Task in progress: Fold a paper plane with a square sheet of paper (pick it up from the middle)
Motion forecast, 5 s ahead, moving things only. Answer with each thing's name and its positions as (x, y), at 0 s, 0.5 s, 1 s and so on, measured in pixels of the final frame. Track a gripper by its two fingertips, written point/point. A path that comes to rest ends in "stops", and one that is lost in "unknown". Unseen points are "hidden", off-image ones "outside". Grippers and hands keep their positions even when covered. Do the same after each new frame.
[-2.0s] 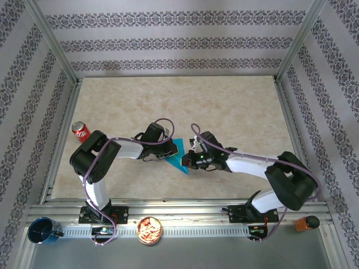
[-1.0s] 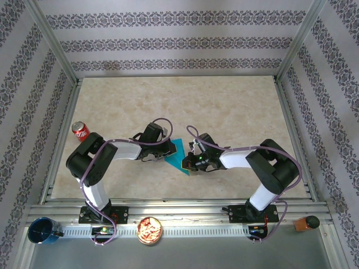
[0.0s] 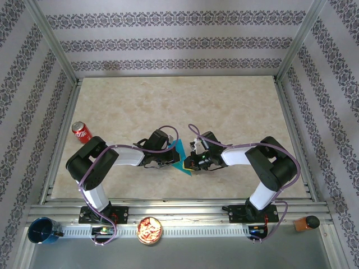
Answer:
robot's left gripper: (179, 160)/(179, 160) (178, 155)/(178, 155) (173, 149)/(173, 149) (168, 144)/(168, 144) (165, 141)/(165, 141) (159, 135)/(159, 135) (174, 146)/(174, 146) (174, 149)/(174, 149) stops
robot's right gripper: (183, 167)/(184, 167) (184, 168)/(184, 168) (184, 167)/(184, 167) (184, 166)/(184, 166) (184, 166)/(184, 166) (185, 167)/(185, 168) (185, 168)/(185, 168) (182, 164)/(182, 164) (178, 163)/(178, 163) (183, 169)/(184, 169) (190, 175)/(192, 176)

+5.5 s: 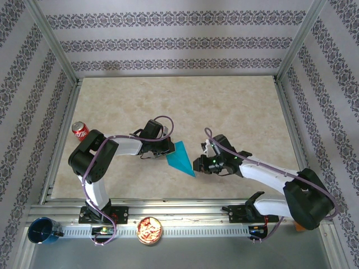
robot's left gripper: (174, 150)/(174, 150) (174, 150)/(174, 150) (173, 150)/(173, 150) (177, 154)/(178, 153) (182, 163)/(183, 162) (176, 156)/(177, 156) (166, 148)/(167, 147) (169, 143)/(169, 142) (163, 146)/(165, 146) (166, 145)/(167, 145) (166, 148)/(166, 148)
robot's right gripper: (192, 168)/(194, 169) (185, 162)/(185, 163) (186, 167)/(186, 167) stops

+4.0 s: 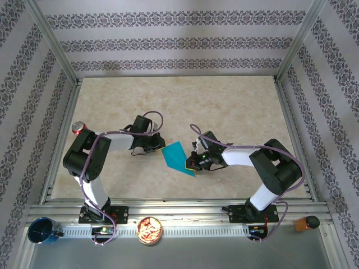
teal folded paper: (177, 158) (177, 158) (177, 158) (177, 158) (179, 159) (180, 159) (181, 160) (181, 159) (182, 159) (182, 154) (190, 135)
robot's left gripper: (163, 146)/(165, 146) (166, 144)/(167, 144) (166, 148)/(166, 148) (167, 139)/(168, 139) (180, 157)/(181, 157) (180, 157)/(181, 157) (180, 156)/(180, 156) (180, 156)/(180, 156) (181, 156)/(181, 156) (178, 144)/(182, 143) (159, 133)/(168, 132)
robot's right gripper: (186, 168)/(186, 168) (186, 168)/(187, 168) (186, 168)/(187, 168) (186, 168)/(187, 168) (187, 168)/(188, 168) (197, 171)/(201, 173) (196, 174)/(200, 177) (194, 171)/(197, 173) (194, 168)/(196, 170) (193, 162)/(193, 163) (200, 140)/(201, 140)

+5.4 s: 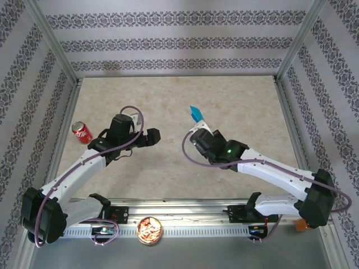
teal folded paper: (199, 118) (177, 152) (169, 159) (169, 158) (173, 157) (178, 155) (180, 156) (182, 156) stops
robot's left gripper: (141, 137)/(158, 135) (136, 139)/(150, 135) (141, 141)/(152, 136) (146, 143)/(154, 139) (155, 147)/(158, 144) (171, 151)/(173, 150) (174, 149)/(175, 148) (175, 150)/(176, 150) (177, 152)/(177, 152) stops
robot's right gripper: (209, 137)/(209, 137) (185, 165)/(185, 165) (173, 166)/(177, 164) (174, 167)/(175, 167) (177, 164)/(178, 165) (178, 163)/(179, 163) (178, 161)/(179, 162) (188, 151)/(191, 154) (192, 150)/(195, 153) (192, 151)/(196, 155) (193, 152)/(197, 156)

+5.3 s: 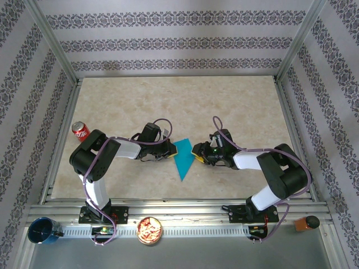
teal folded paper: (183, 157) (183, 157) (183, 156) (184, 156) (184, 157) (184, 157) (184, 157) (183, 157) (184, 155) (187, 152) (188, 151)
robot's left gripper: (177, 152)/(177, 152) (177, 153)/(177, 152) (177, 153)/(177, 153) (177, 154)/(177, 154) (178, 149)/(179, 148) (178, 149)/(179, 149) (178, 151)/(179, 151) (179, 151)/(179, 151) (176, 150)/(180, 149) (177, 156)/(184, 159) (181, 161)/(188, 167)
robot's right gripper: (192, 151)/(196, 156) (187, 148)/(191, 152) (188, 148)/(190, 151) (188, 149)/(189, 150) (192, 150)/(193, 150) (192, 153)/(192, 154) (190, 152)/(192, 154) (188, 148)/(190, 151) (189, 149)/(190, 149) (193, 146)/(193, 146) (194, 145)/(194, 145)

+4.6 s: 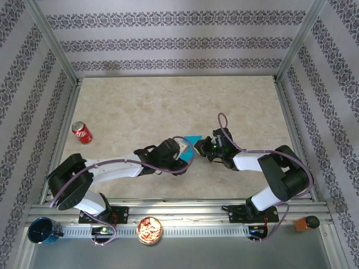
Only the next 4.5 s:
robot's right gripper: (193, 146)/(194, 146) (194, 145)/(194, 145) (193, 145)/(193, 145) (194, 145)/(194, 146) (194, 146)/(194, 146) (194, 145)/(194, 146) (194, 144)/(194, 146) (204, 141)/(208, 146) (214, 140)/(227, 150) (216, 138)/(230, 147)

